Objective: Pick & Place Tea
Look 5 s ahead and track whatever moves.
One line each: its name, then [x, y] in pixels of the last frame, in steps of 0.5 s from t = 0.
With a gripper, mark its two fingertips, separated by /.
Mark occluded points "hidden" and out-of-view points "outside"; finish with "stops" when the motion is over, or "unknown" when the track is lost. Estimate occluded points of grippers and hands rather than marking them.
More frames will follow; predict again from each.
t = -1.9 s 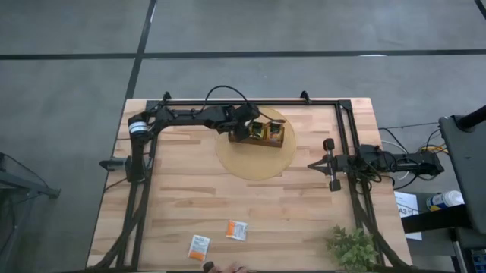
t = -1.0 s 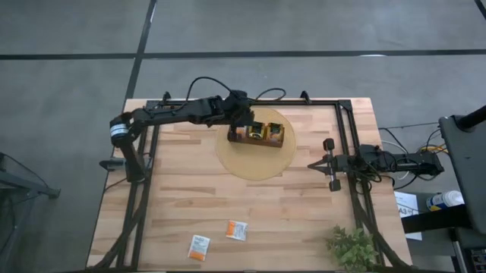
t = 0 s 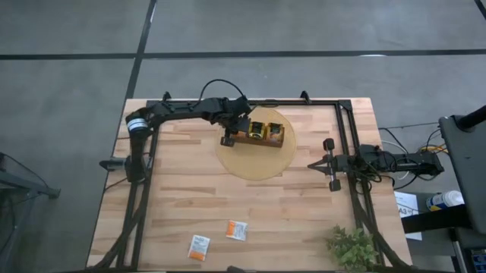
robot's left gripper: [239, 128]/[239, 128] [239, 131]/[239, 131] [241, 130]/[241, 130] [243, 128]/[243, 128] [241, 127]/[241, 127] [241, 123]/[241, 123] [241, 119]/[241, 119] [240, 120]/[240, 120] [236, 154]/[236, 154] [236, 179]/[233, 190] [237, 206]/[228, 212]

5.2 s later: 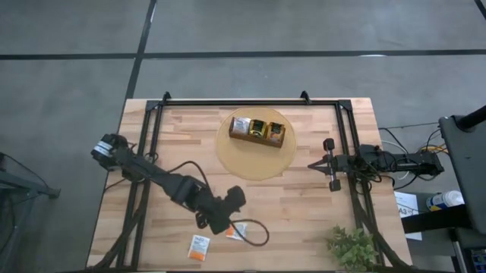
robot's left gripper: [239, 210]/[230, 216] [247, 224]/[237, 229] [249, 230]/[238, 233] [250, 229]/[239, 231] [252, 226]/[241, 229] [247, 227]/[244, 228] [245, 227]/[245, 227] [251, 228]/[247, 229] [256, 239]/[248, 238] [252, 232]/[245, 232] [252, 230]/[245, 231]

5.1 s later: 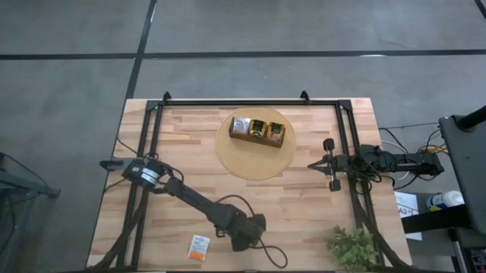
white and orange tea packet: hidden hidden hidden hidden hidden hidden hidden [238, 155] [241, 135] [241, 121] [243, 112]
robot's left gripper: [251, 228]/[244, 230] [242, 223]/[235, 225] [229, 218]/[222, 219] [227, 215]/[221, 216] [226, 216]/[220, 216] [219, 213]/[217, 213] [226, 204]/[226, 204] [237, 162]/[237, 162] [244, 126]/[244, 126] [239, 115]/[239, 115] [246, 105]/[246, 105]

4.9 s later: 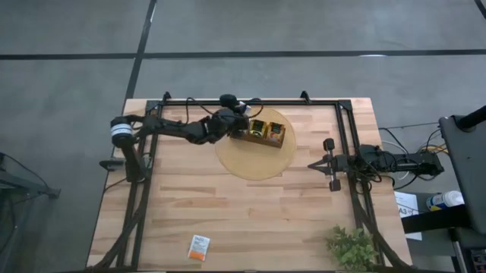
white and orange tea packet: [243, 111] [241, 119] [241, 123] stops
robot's left gripper: [244, 105]/[244, 105] [246, 111]/[246, 111] [244, 115]/[244, 115] [243, 116]/[244, 117] [241, 113]/[243, 118] [241, 113]/[243, 118] [241, 115]/[243, 120] [239, 115]/[241, 120] [241, 125]/[243, 130] stops

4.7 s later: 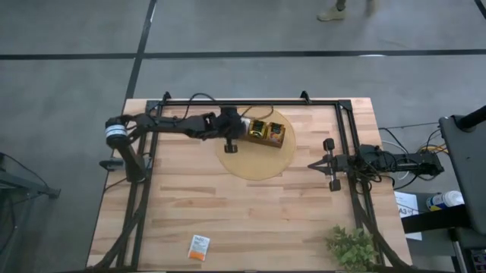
robot's left gripper: [242, 128]/[242, 128] [241, 130]/[241, 130] [244, 131]/[244, 131] [244, 134]/[244, 134] [242, 131]/[242, 131] [237, 147]/[237, 147] [215, 179]/[214, 184] [203, 208]/[197, 221] [192, 226]/[186, 240] [195, 241]/[189, 256] [200, 238]/[198, 253]

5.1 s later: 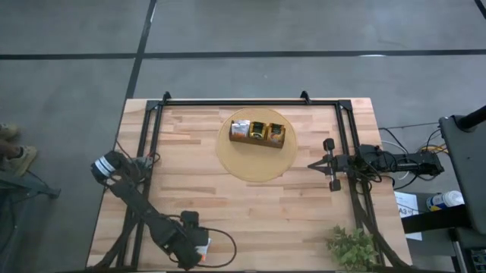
white and orange tea packet: [199, 248] [200, 249] [201, 248] [203, 248] [204, 248] [204, 248] [204, 247] [205, 246] [207, 246] [204, 245] [207, 217]
robot's left gripper: [200, 237]/[198, 252] [198, 233]/[198, 248] [199, 235]/[199, 245] [202, 243]/[202, 243] [199, 238]/[199, 238] [200, 243]/[199, 253] [203, 245]/[202, 262] [205, 236]/[205, 251] [206, 238]/[206, 252] [206, 244]/[206, 244] [207, 214]/[207, 214]

